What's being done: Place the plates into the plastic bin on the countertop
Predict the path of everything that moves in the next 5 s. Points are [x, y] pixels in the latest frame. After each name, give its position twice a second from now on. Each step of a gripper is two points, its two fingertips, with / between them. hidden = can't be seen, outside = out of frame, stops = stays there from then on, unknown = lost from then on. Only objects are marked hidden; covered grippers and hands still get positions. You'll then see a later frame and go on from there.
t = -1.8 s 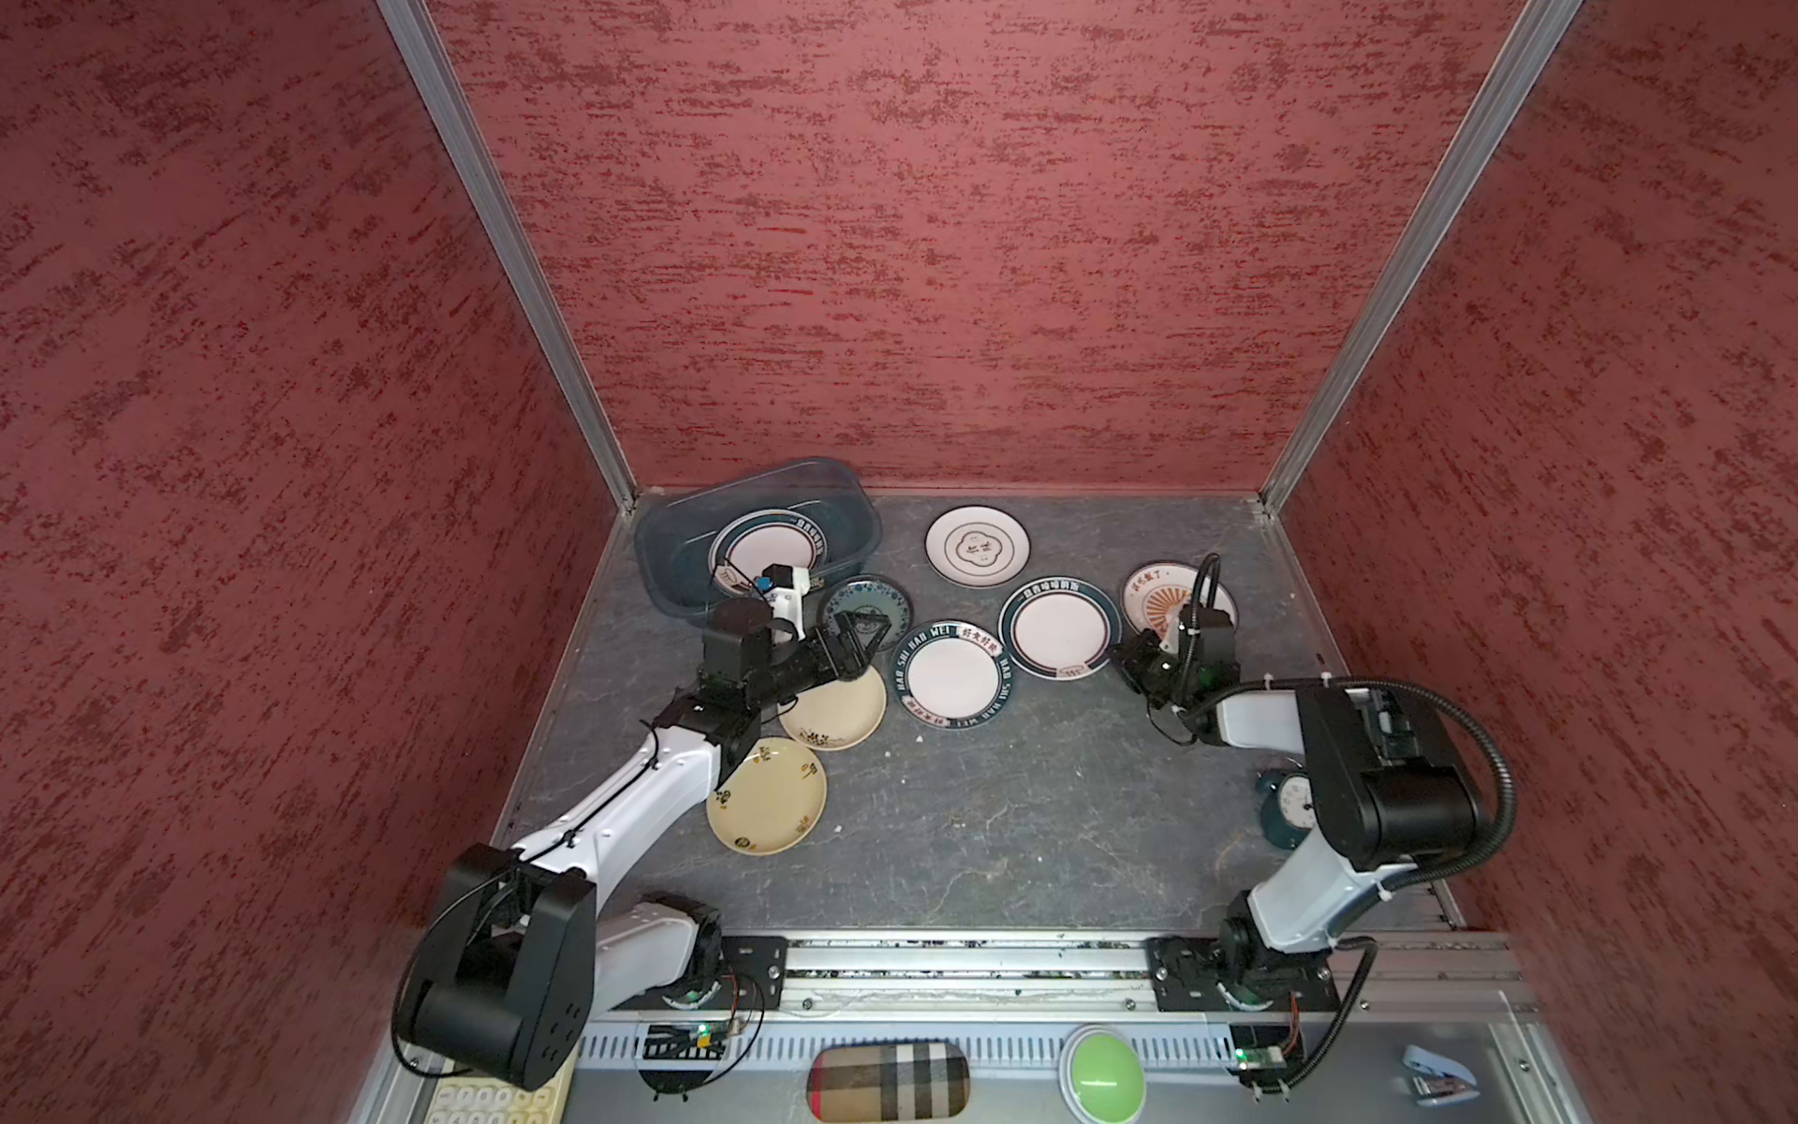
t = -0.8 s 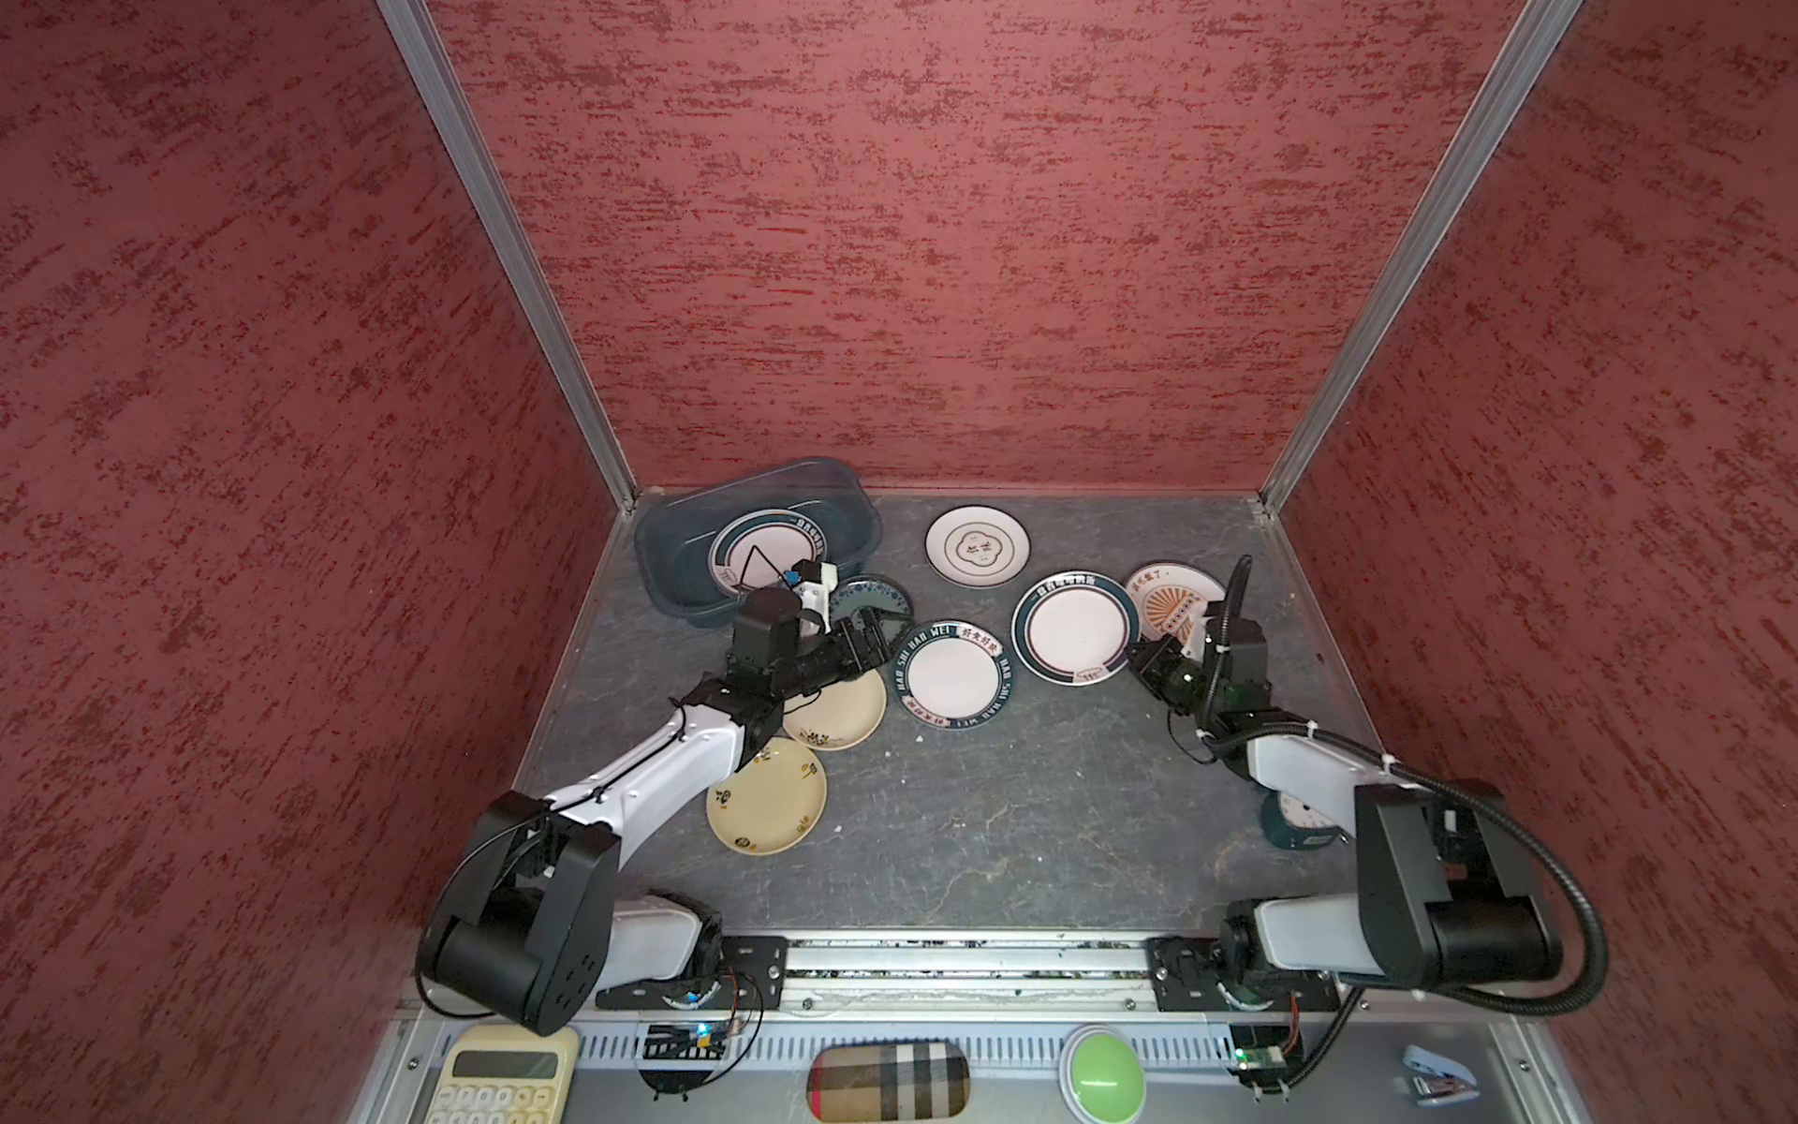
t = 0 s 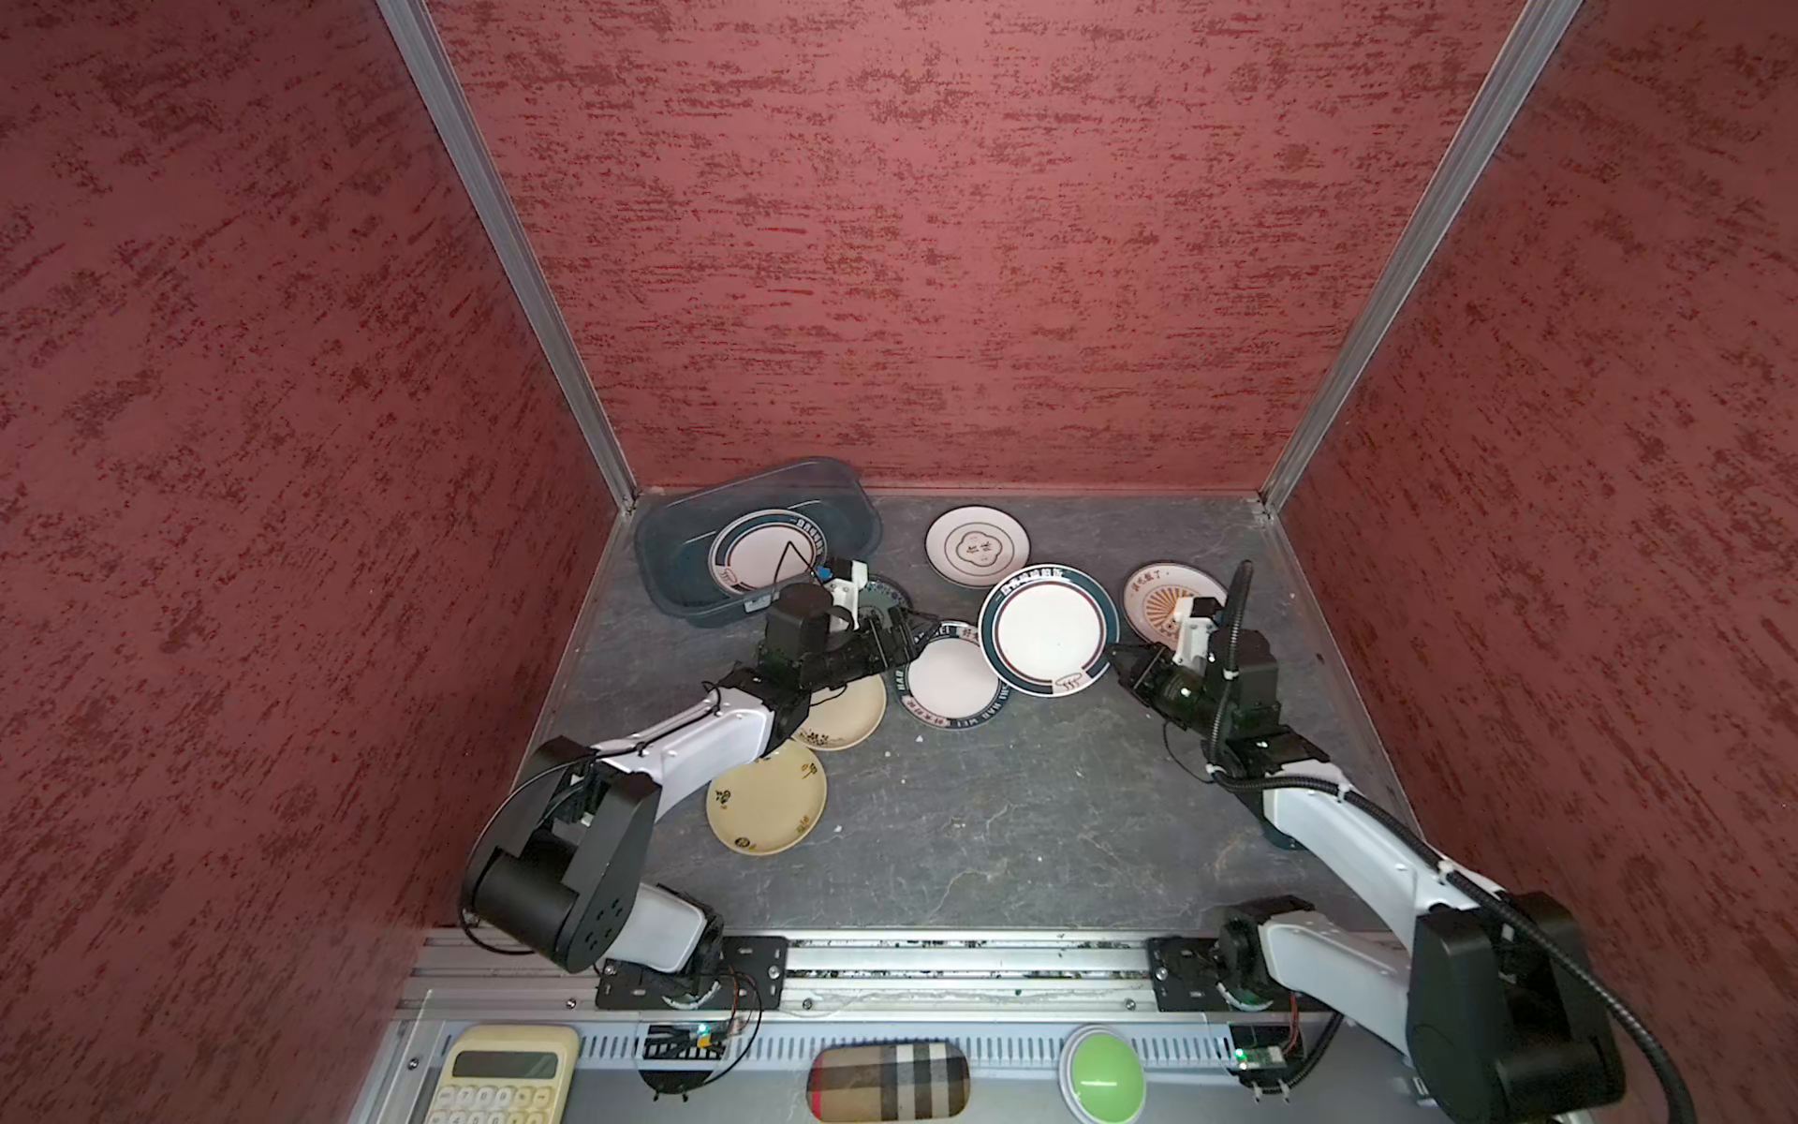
white plate with green and red rings: [1048, 629] [1029, 629] [1010, 629] [992, 629] [992, 633] [992, 636] [990, 633] [980, 618] [958, 603] [910, 572] [851, 538]
robot's left gripper: [897, 639]/[938, 623] [903, 636]/[944, 620] [907, 636]/[947, 620] [922, 637]/[949, 624] [936, 631]/[945, 625] [945, 623]/[947, 622] [945, 620]/[947, 619] [935, 612]/[936, 611] [905, 591]/[906, 590] [866, 569]/[868, 568] [797, 542]/[799, 540]
robot's right gripper: [1107, 647]/[1108, 648] [1077, 643]/[1077, 643] [1064, 645]/[1065, 646] [1053, 641]/[1054, 642] [1049, 646]/[1049, 647] [1043, 640]/[1052, 650] [1039, 634]/[1071, 653] stops

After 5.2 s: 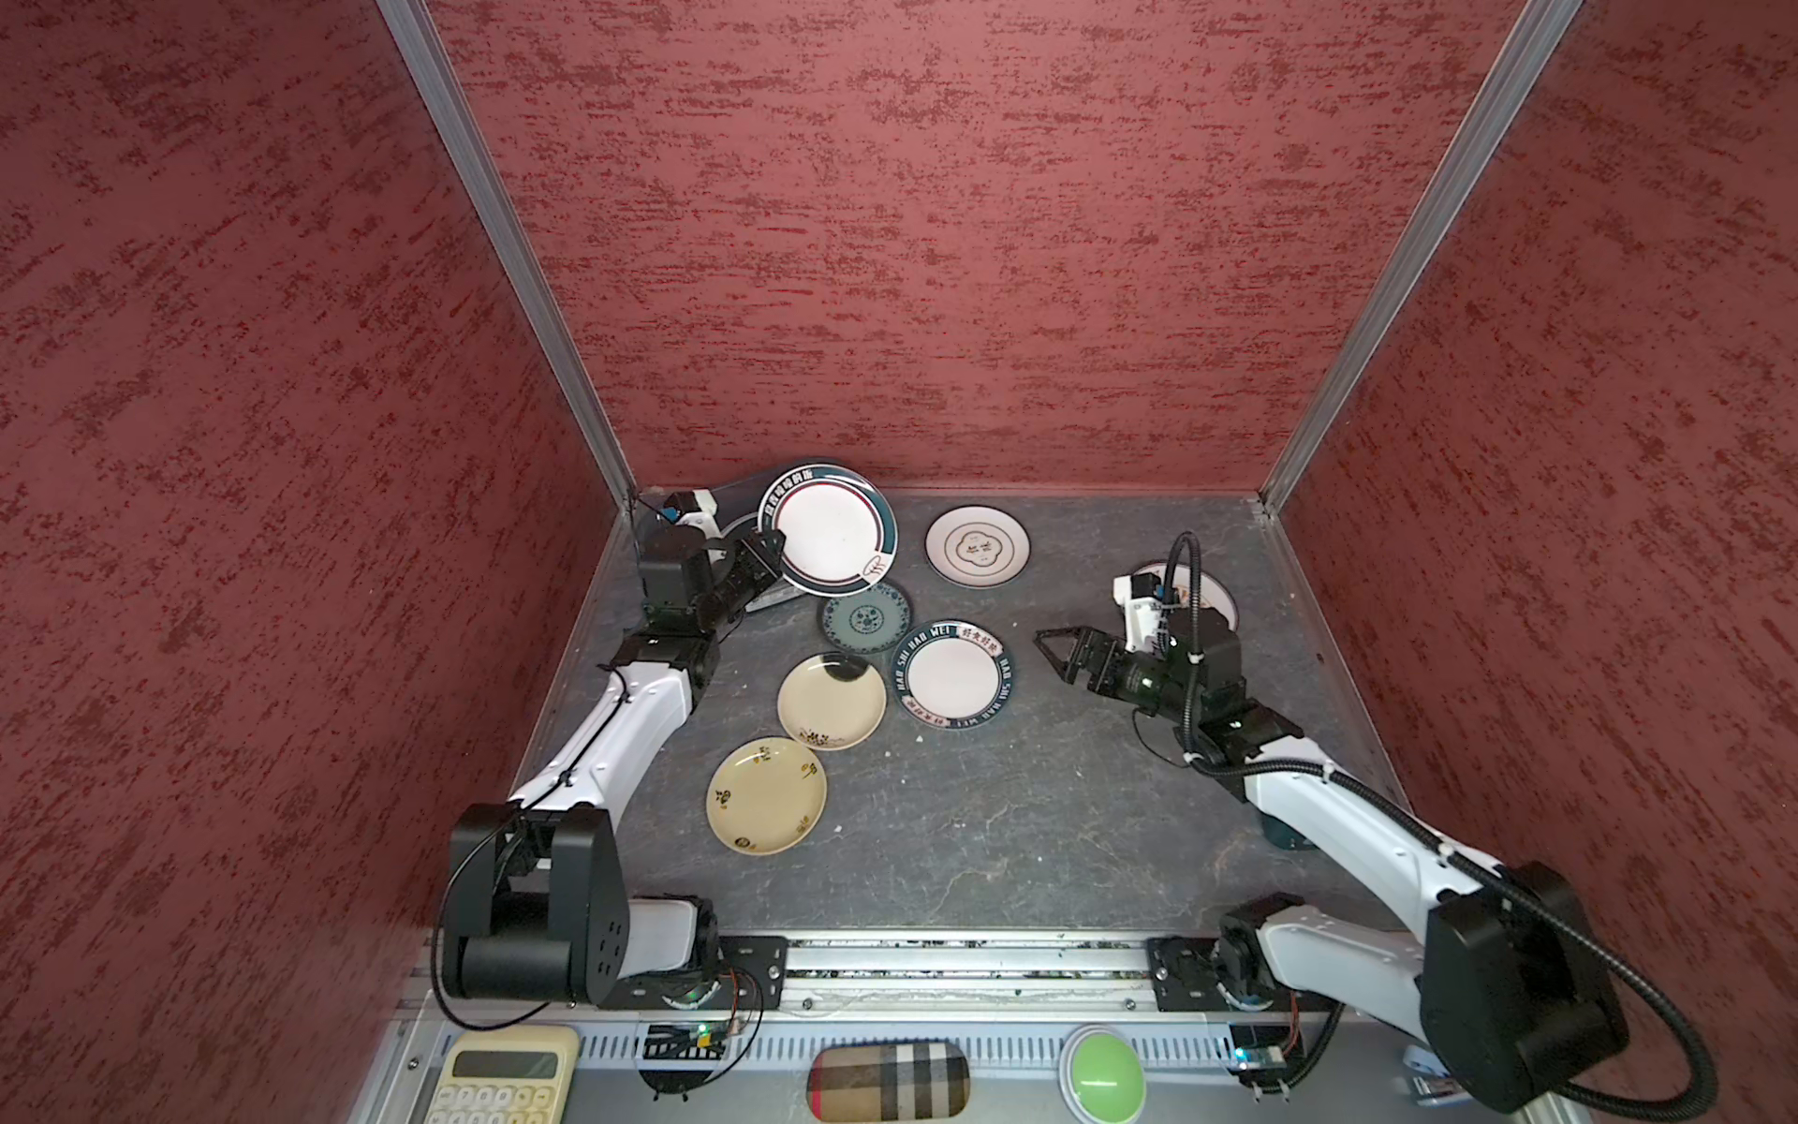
white plate with green and red rings: [829, 528] [780, 518] [761, 530] [751, 527] [756, 535] [760, 541] stops
robot's left gripper: [778, 536]/[780, 535] [731, 526]/[733, 524] [718, 538]/[719, 536] [711, 522]/[713, 521] [721, 526]/[723, 524] [722, 528]/[724, 527] [721, 543]/[737, 531] [715, 559]/[763, 529] [729, 555]/[780, 528] [737, 534]/[795, 511] [786, 629]/[846, 613]
robot's right gripper: [1035, 637]/[1073, 650] [1040, 642]/[1078, 654] [1044, 652]/[1083, 663] [1043, 659]/[1084, 670] [1047, 664]/[1088, 676] [1048, 671]/[1091, 684] [1046, 674]/[1090, 688] [1046, 675]/[1091, 690] [1049, 679]/[1095, 694] [1050, 682]/[1096, 695] [1041, 693]/[1081, 708]

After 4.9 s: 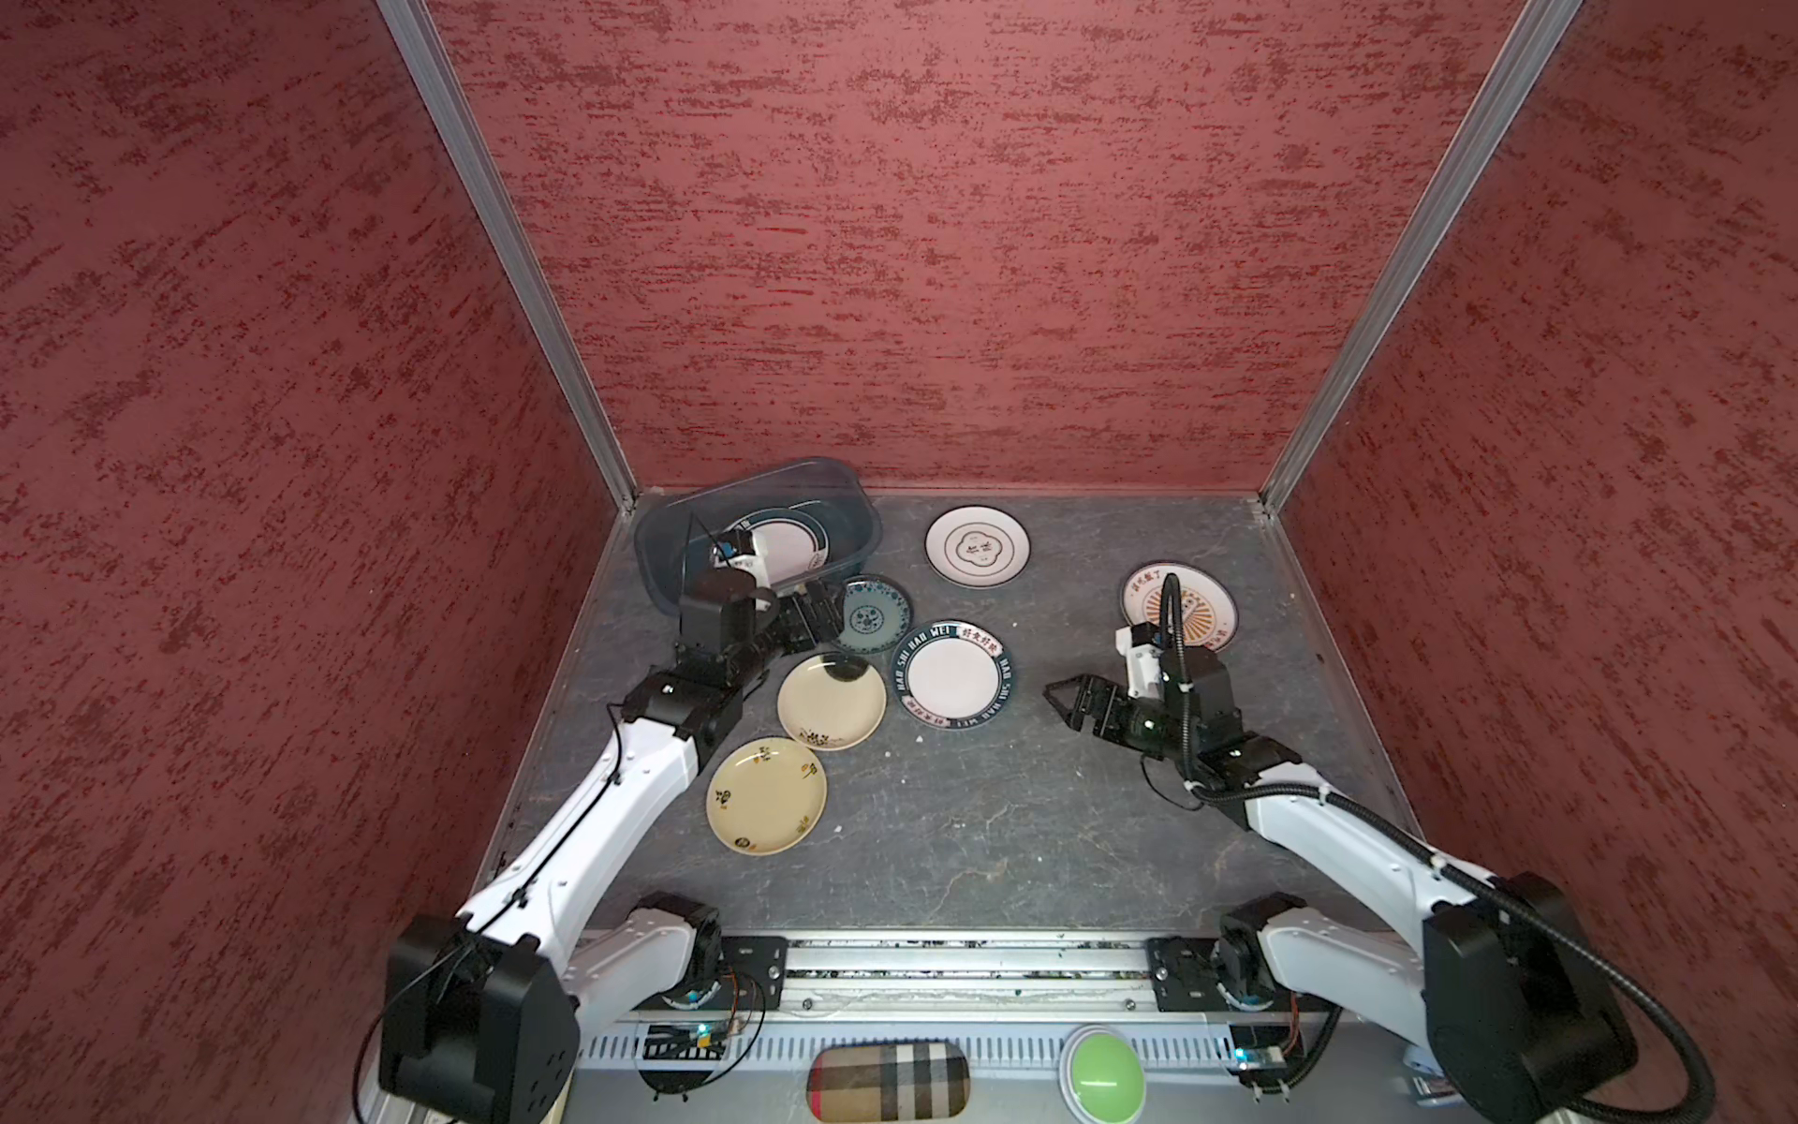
white plate with lettered teal rim: [952, 674] [952, 674] [952, 674] [951, 676] [950, 677] [973, 668] [984, 652] [984, 649] [987, 653] [984, 660] [971, 652]
robot's left gripper: [780, 602]/[841, 585] [780, 659]/[836, 639] [781, 657]/[832, 633] [783, 661]/[832, 635] [789, 665]/[836, 639] [801, 665]/[844, 638] [851, 664]/[893, 642] [926, 647]/[943, 641] [940, 638]/[941, 638] stops
robot's right gripper: [1044, 691]/[1088, 707] [1027, 699]/[1050, 714] [1002, 696]/[1019, 708] [994, 688]/[1005, 695] [1002, 683]/[1003, 684] [1023, 678]/[1023, 678] [1041, 656]/[1042, 657] [1040, 653]/[1041, 653] [1046, 655]/[1047, 656] [1034, 654]/[1057, 661] [1032, 651]/[1073, 662]

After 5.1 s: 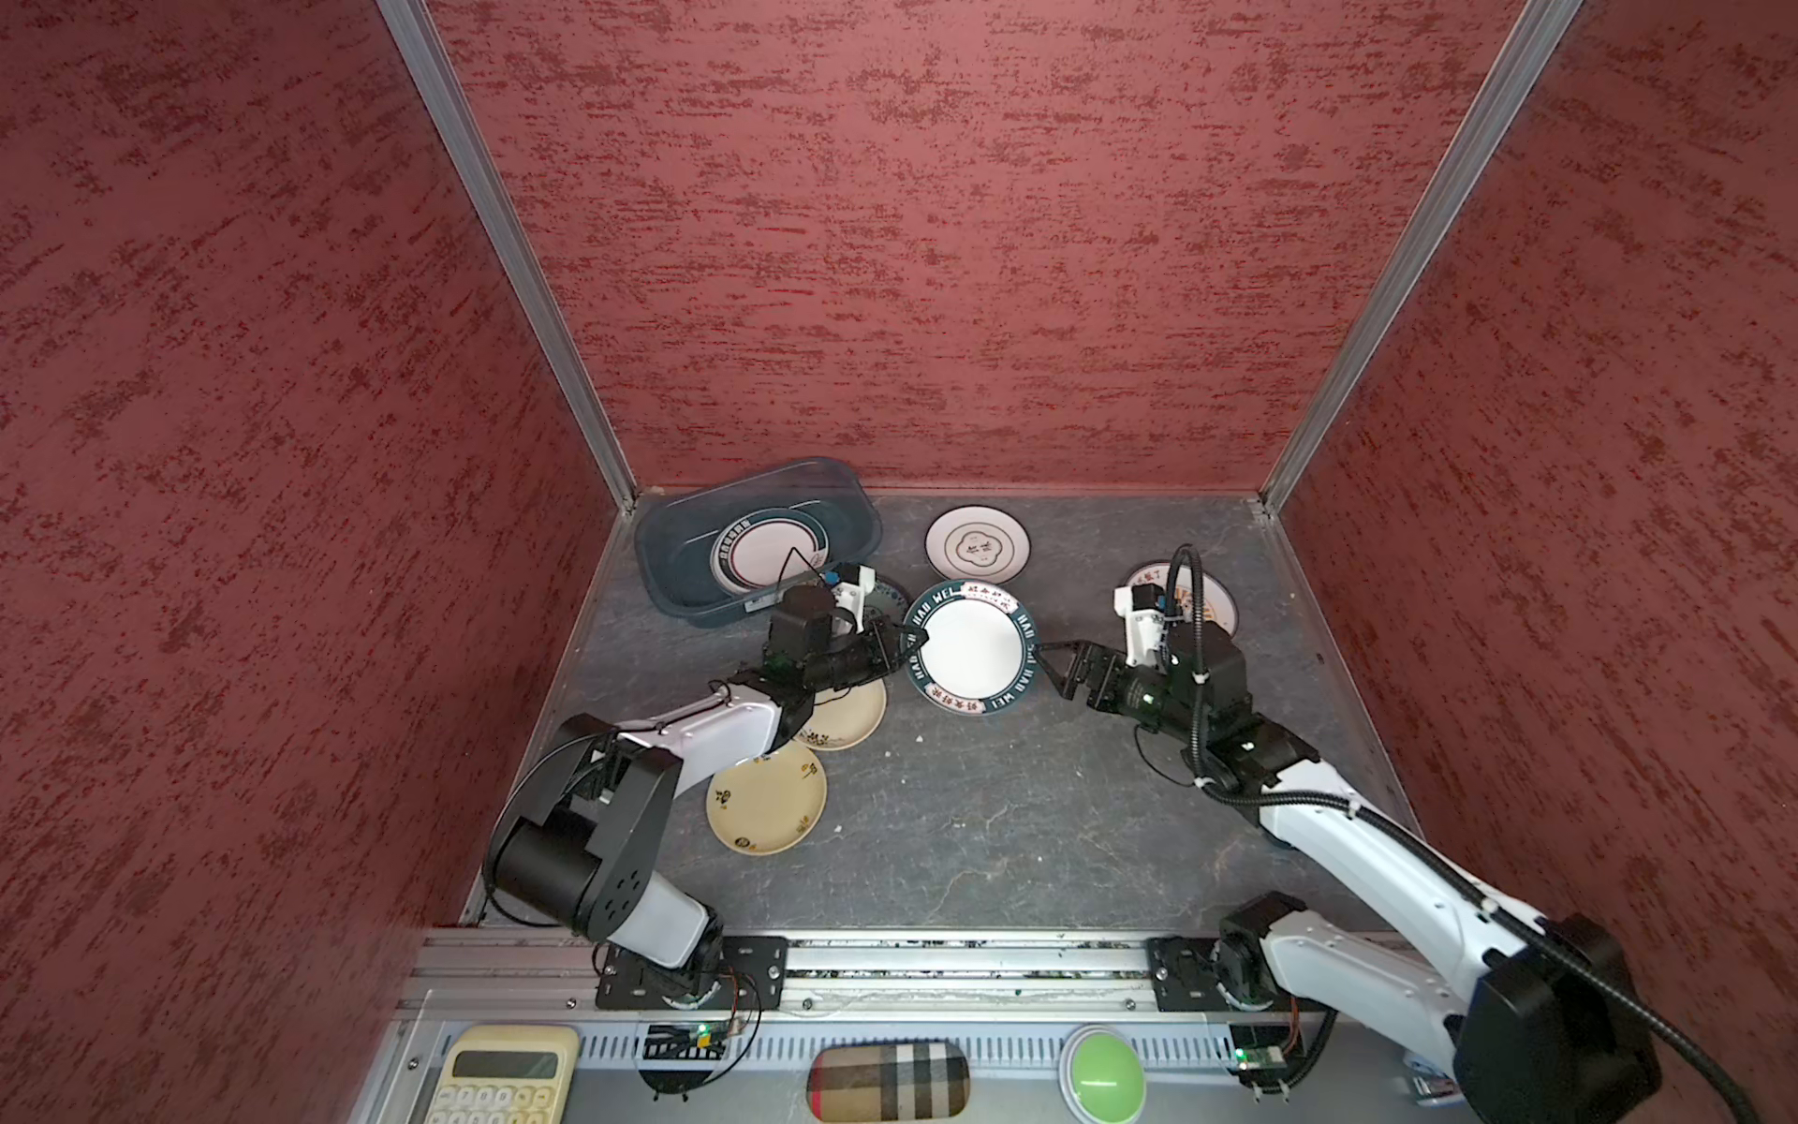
white plate with lettered teal rim: [969, 649] [928, 599] [871, 542] [804, 515] [754, 513] [762, 527] [766, 539] stops
robot's left gripper: [924, 637]/[925, 636] [880, 594]/[881, 593] [823, 540]/[824, 539] [761, 511]/[763, 510] [715, 513]/[716, 511] [726, 523]/[728, 522] [729, 540]/[738, 533] [714, 556]/[765, 528] [712, 546]/[768, 524] [716, 556]/[775, 537] [781, 547]/[846, 535]
robot's right gripper: [1034, 651]/[1075, 661] [1044, 653]/[1091, 657] [1049, 666]/[1098, 670] [1065, 673]/[1116, 678] [1058, 683]/[1104, 687] [1055, 684]/[1100, 690] [1055, 685]/[1100, 691] [1060, 688]/[1108, 697] [1069, 694]/[1120, 706] [1075, 697]/[1127, 711] [1086, 688]/[1136, 703]

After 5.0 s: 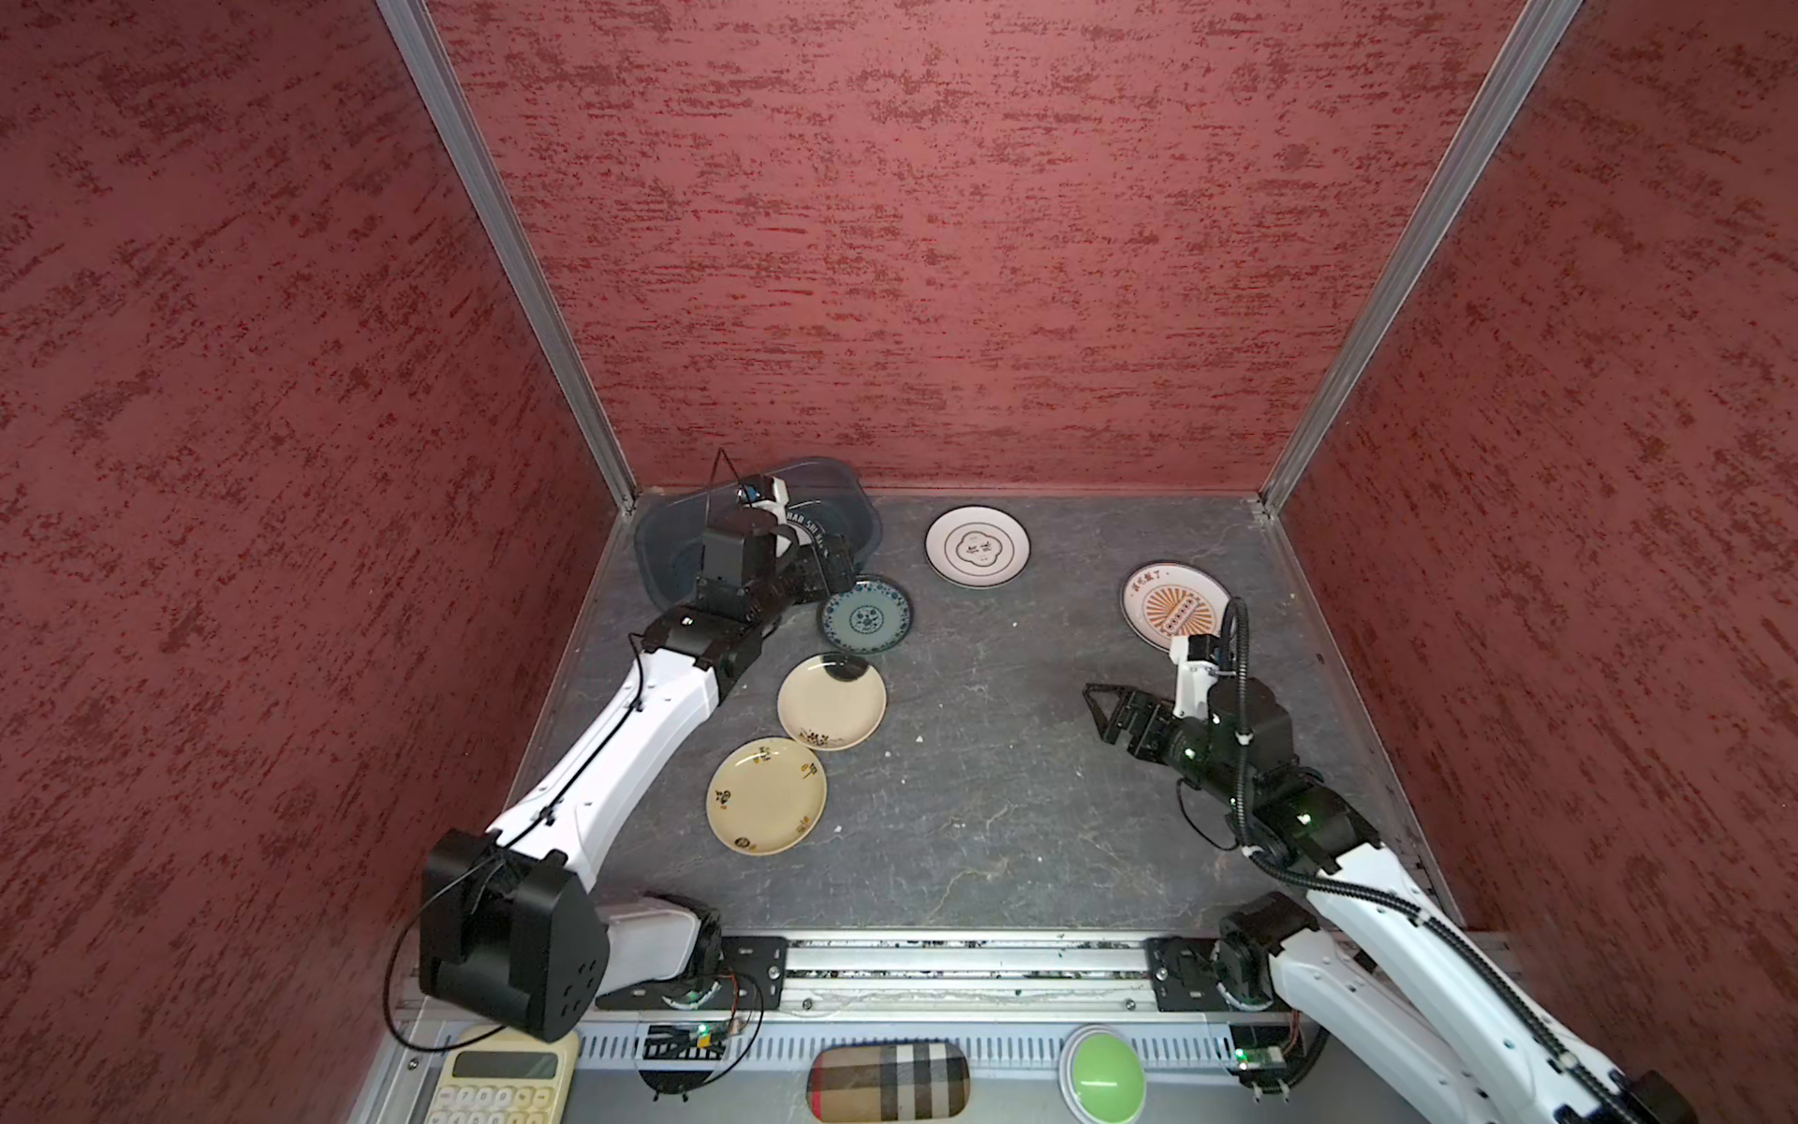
white plate with orange sunburst: [1180, 607] [1180, 607] [1180, 607] [1180, 607] [1180, 607] [1180, 607] [1180, 607] [1180, 607] [1180, 607] [1170, 605] [1144, 600]
robot's left gripper: [786, 554]/[850, 542] [830, 640]/[886, 634] [859, 643]/[906, 647] [866, 640]/[910, 645] [878, 641]/[917, 645] [901, 646]/[936, 645] [931, 655]/[962, 655] stops
robot's right gripper: [1086, 690]/[1136, 705] [1115, 685]/[1168, 710] [1170, 638]/[1213, 676] [1196, 640]/[1233, 683] [1199, 637]/[1229, 680] [1204, 633]/[1227, 673] [1215, 623]/[1234, 660] [1220, 618]/[1233, 646] [1224, 618]/[1232, 635] stops

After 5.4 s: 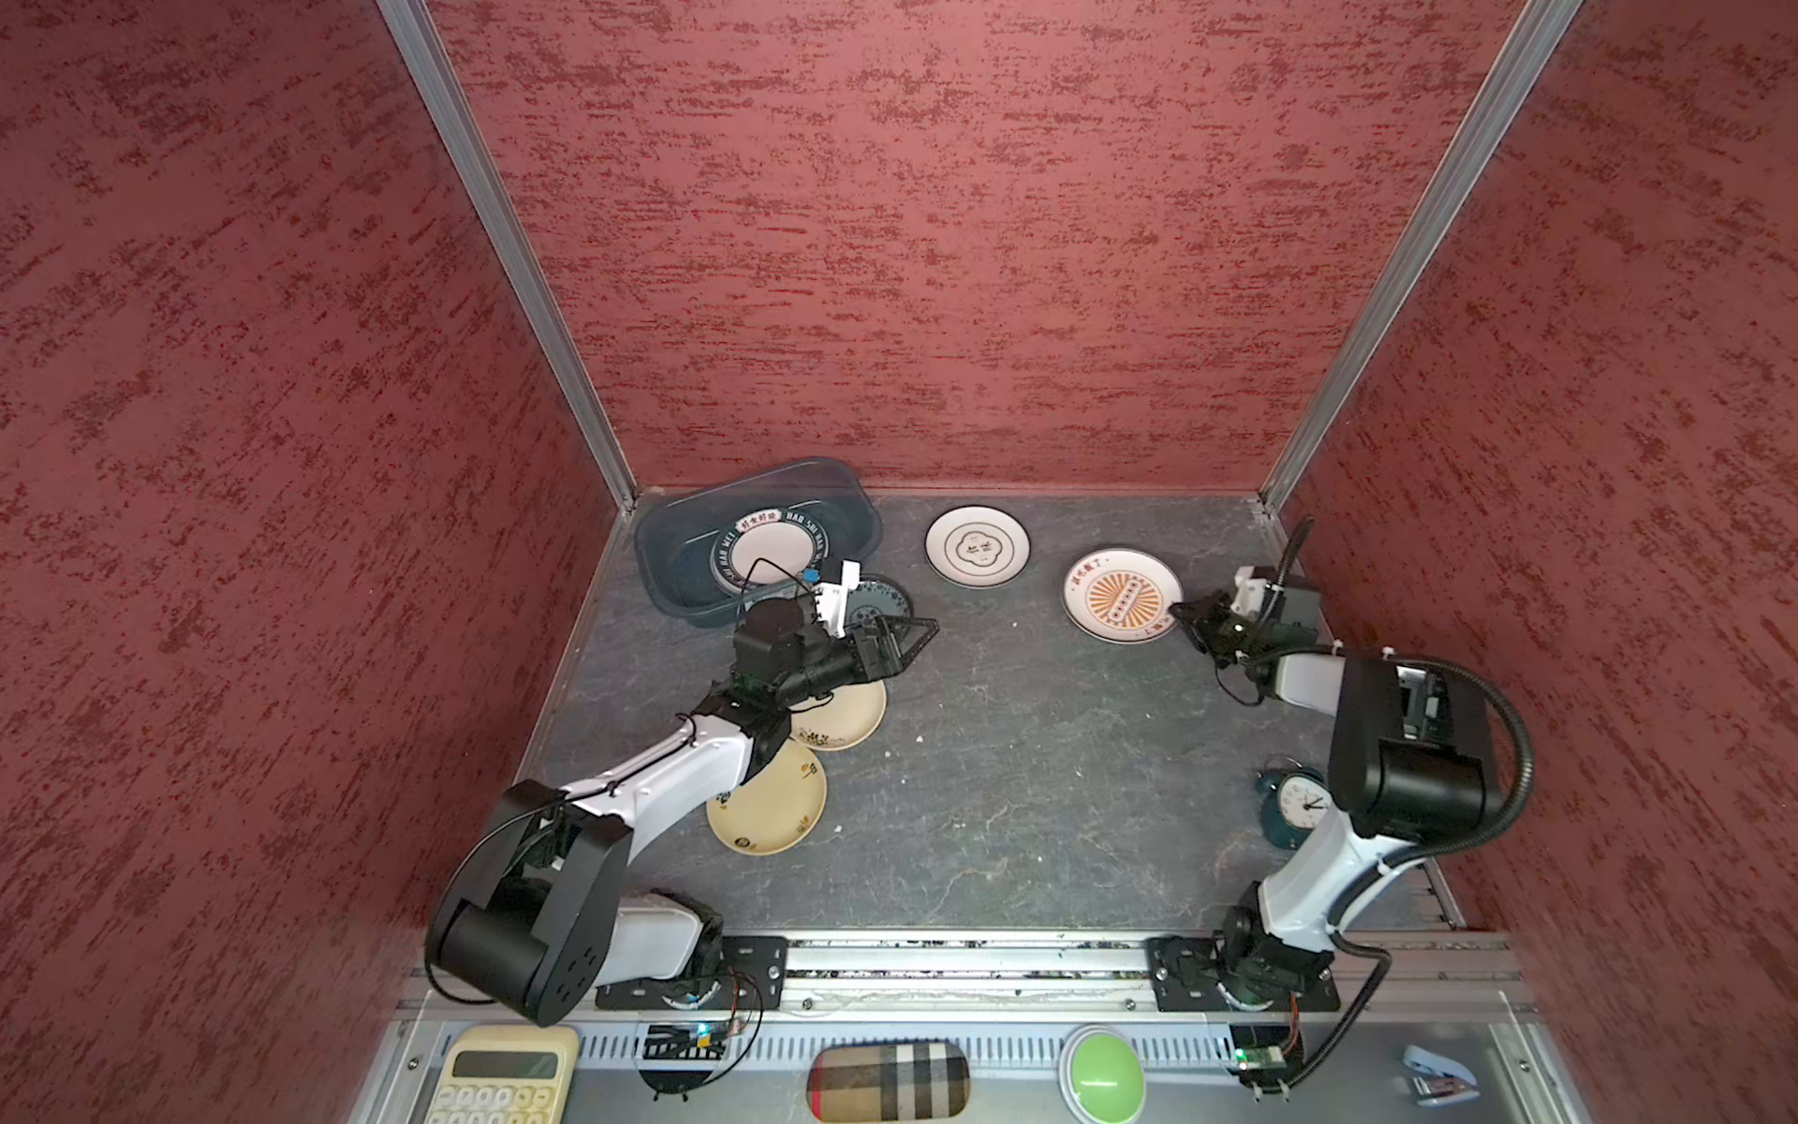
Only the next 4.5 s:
white plate with orange sunburst: [1124, 596] [1057, 612] [1011, 615] [989, 579] [978, 584] [986, 593] [972, 575] [908, 533] [819, 505] [790, 528]
robot's left gripper: [903, 634]/[936, 627] [873, 644]/[910, 631] [875, 635]/[906, 620] [902, 596]/[923, 581] [928, 592]/[938, 583] [934, 595]/[934, 594] [933, 599]/[934, 599] [888, 527]/[889, 526] [757, 507]/[759, 506] [751, 535]/[753, 533]
robot's right gripper: [1174, 606]/[1175, 607] [1091, 596]/[1092, 597] [1070, 619]/[1071, 620] [1048, 580]/[1049, 581] [1037, 584]/[1037, 585] [1030, 580]/[1039, 589] [1038, 577]/[1070, 599] [1058, 612]/[1097, 630] [1075, 621]/[1119, 636] [1080, 640]/[1125, 654]

